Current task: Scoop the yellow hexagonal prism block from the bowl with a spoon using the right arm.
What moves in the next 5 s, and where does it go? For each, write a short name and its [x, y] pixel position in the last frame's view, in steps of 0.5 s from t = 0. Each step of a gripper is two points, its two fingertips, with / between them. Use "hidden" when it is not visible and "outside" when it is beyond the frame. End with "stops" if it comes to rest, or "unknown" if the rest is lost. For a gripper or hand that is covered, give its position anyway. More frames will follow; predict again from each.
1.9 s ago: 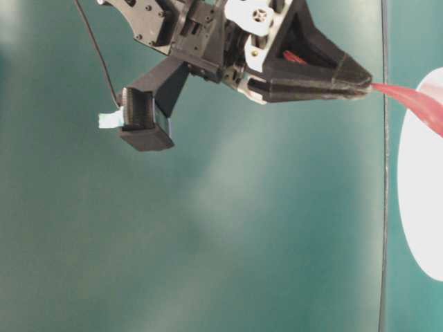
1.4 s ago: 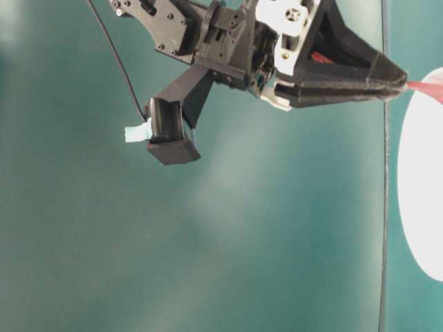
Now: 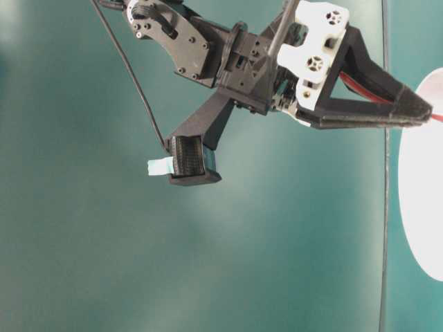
red plastic spoon: [415, 112] [421, 121] [427, 130] [410, 135] [363, 124] [391, 43] hidden hidden hidden hidden hidden
robot's right gripper: [418, 118]/[404, 127] [420, 134]/[406, 138] [426, 142]/[412, 144] [432, 141]/[417, 143] [326, 126]/[323, 133] [320, 35]/[323, 54] outside outside outside outside outside

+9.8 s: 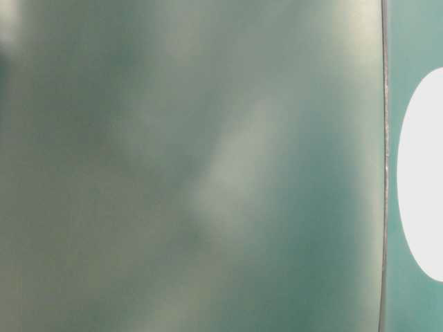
red plastic spoon: hidden hidden hidden hidden [418, 28] [360, 45] [362, 47] [367, 54] [383, 65] [395, 31] hidden
robot's right gripper: outside outside outside outside outside outside/[311, 3] [294, 6]/[299, 23] [317, 18]/[318, 37] [341, 51]/[338, 69] outside/[331, 14] outside

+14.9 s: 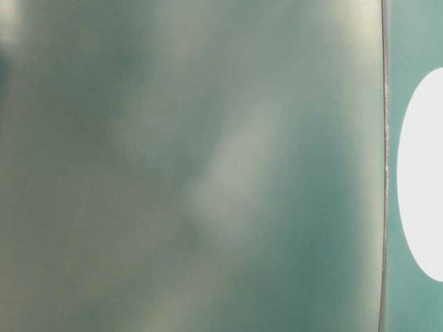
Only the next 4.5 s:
red plastic spoon: hidden hidden hidden hidden hidden hidden hidden [396, 29] [341, 54] [286, 80]
robot's right gripper: outside outside outside outside outside outside outside outside outside [190, 45]/[228, 49]

